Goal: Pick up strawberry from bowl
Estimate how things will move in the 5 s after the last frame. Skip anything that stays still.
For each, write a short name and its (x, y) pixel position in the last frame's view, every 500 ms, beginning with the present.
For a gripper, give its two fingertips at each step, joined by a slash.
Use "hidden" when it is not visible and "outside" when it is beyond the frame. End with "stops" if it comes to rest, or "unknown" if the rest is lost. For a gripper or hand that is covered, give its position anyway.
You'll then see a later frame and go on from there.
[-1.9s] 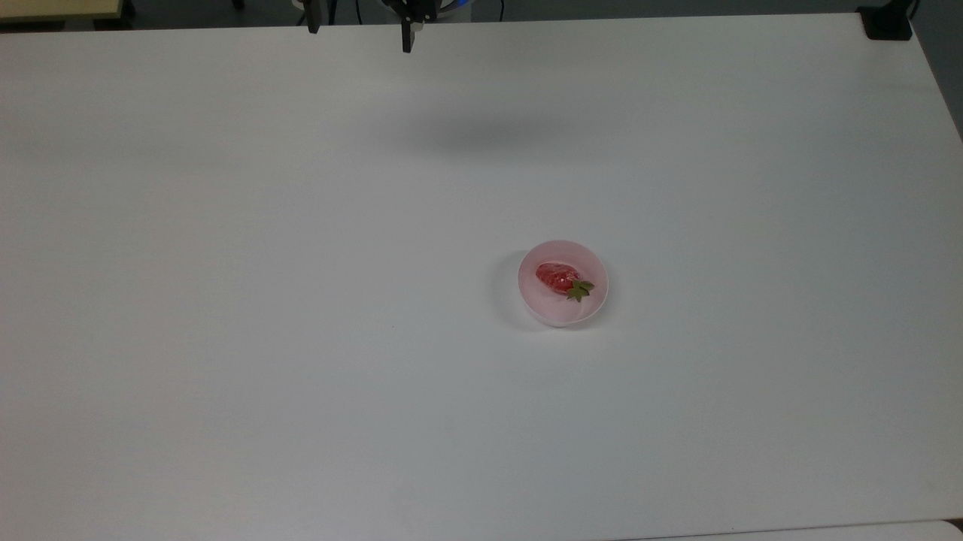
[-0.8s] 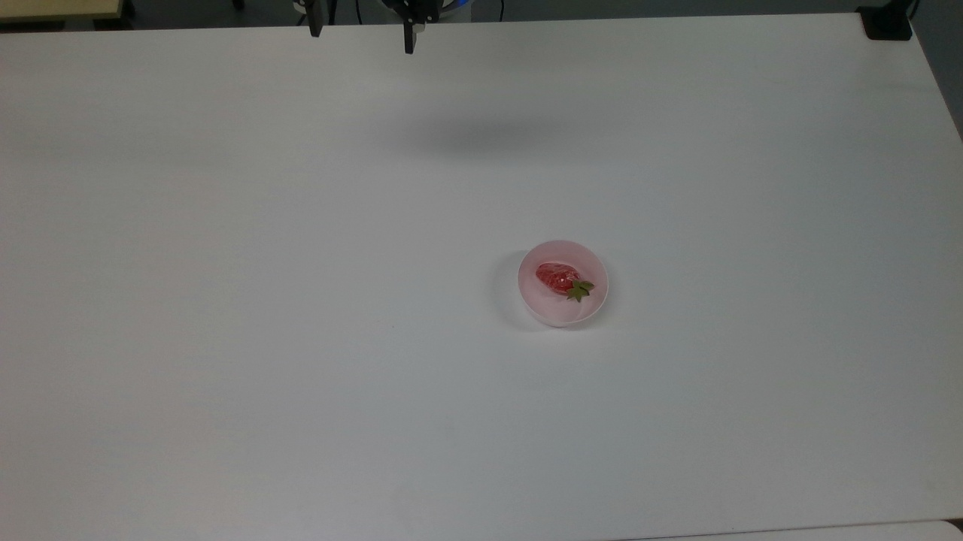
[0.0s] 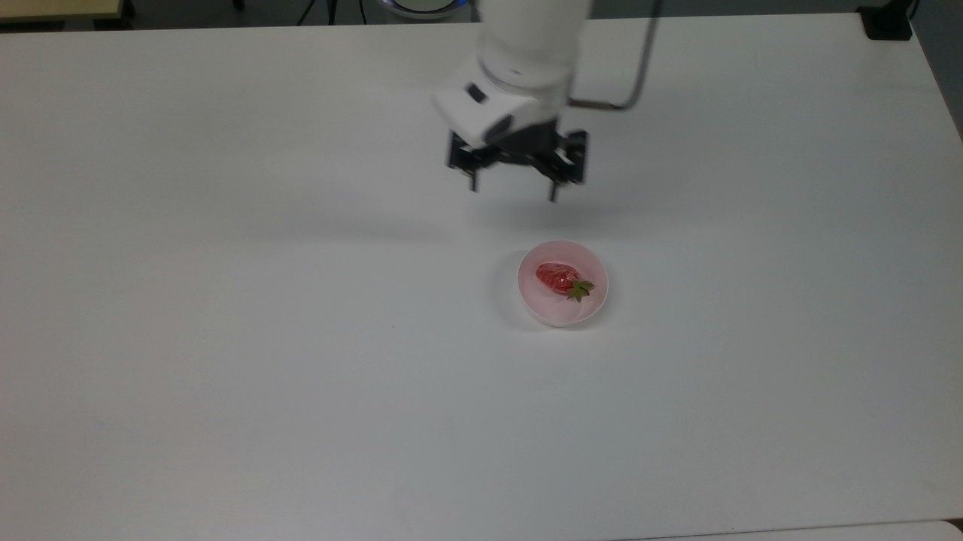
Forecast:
gripper: (477, 187)/(549, 196) (554, 235)/(592, 273) (542, 256)/(560, 297) (551, 263)/(567, 300) (556, 274)/(567, 296) (551, 279)/(559, 293) (553, 262)/(563, 277) (544, 259)/(564, 295) (535, 261)/(558, 303) (544, 277)/(553, 294) (547, 279)/(555, 293)

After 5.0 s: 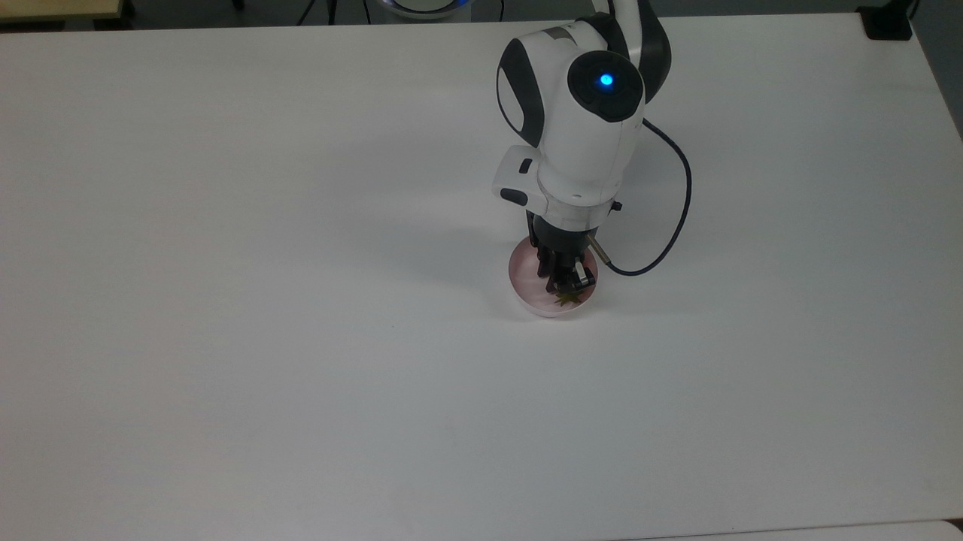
red toy strawberry: (563, 275) (557, 277) (561, 280) (558, 285) (558, 286) (561, 281) (541, 262) (444, 240) (323, 214) (286, 204) (281, 204)
gripper: (547, 279)/(555, 293) (541, 262)/(571, 302) (554, 271)/(573, 294) (550, 274)/(566, 295) (548, 274)/(563, 293) (552, 271)/(567, 288) (539, 246)/(554, 262) (458, 225)/(474, 241) (289, 206)/(308, 217) (280, 197)/(303, 208) (238, 168)/(297, 198)

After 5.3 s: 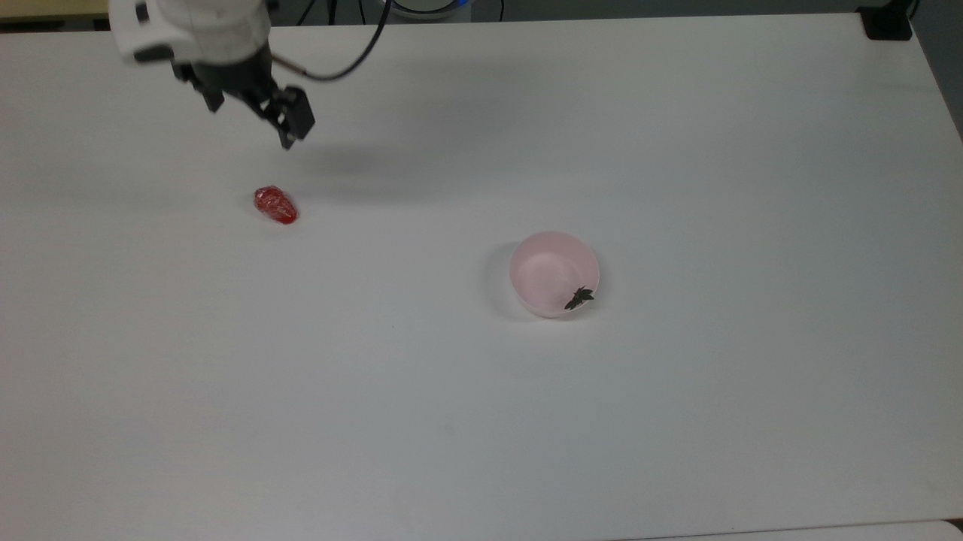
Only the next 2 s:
gripper: (222, 109)/(287, 143) (262, 70)/(331, 97) (308, 73)/(386, 92) (324, 79)/(406, 88) (323, 73)/(405, 82)

